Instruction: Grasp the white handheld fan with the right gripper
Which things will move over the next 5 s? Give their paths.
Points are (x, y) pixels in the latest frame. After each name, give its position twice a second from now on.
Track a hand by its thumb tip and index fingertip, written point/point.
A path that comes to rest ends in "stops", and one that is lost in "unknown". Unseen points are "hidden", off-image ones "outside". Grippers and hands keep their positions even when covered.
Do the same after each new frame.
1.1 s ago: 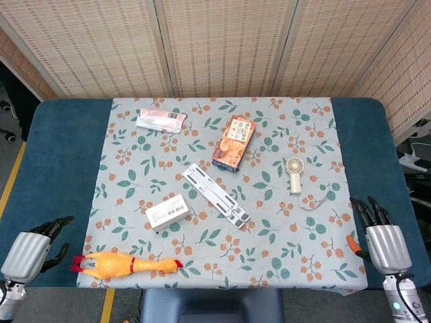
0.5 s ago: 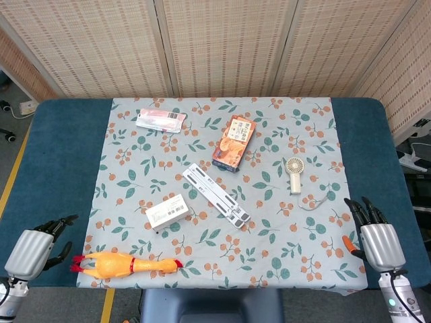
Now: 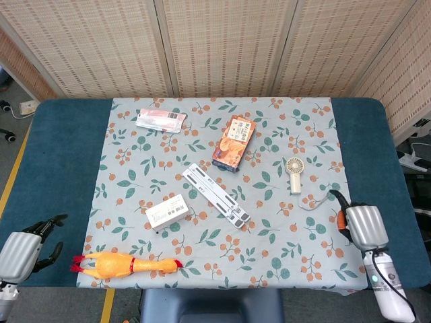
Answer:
left hand: (61, 243)/(67, 215) (63, 244)/(69, 216) (64, 244)/(70, 218) (65, 245)/(72, 220) stops
right hand: (340, 213)/(331, 191) (323, 198)/(313, 179) (312, 193)/(304, 174) (307, 194)/(301, 177) (304, 192)/(298, 175) (302, 191)/(296, 175) (304, 191)/(297, 175) (308, 190)/(302, 172) (311, 189)/(305, 172) (309, 192)/(302, 174) (318, 192)/(310, 172)

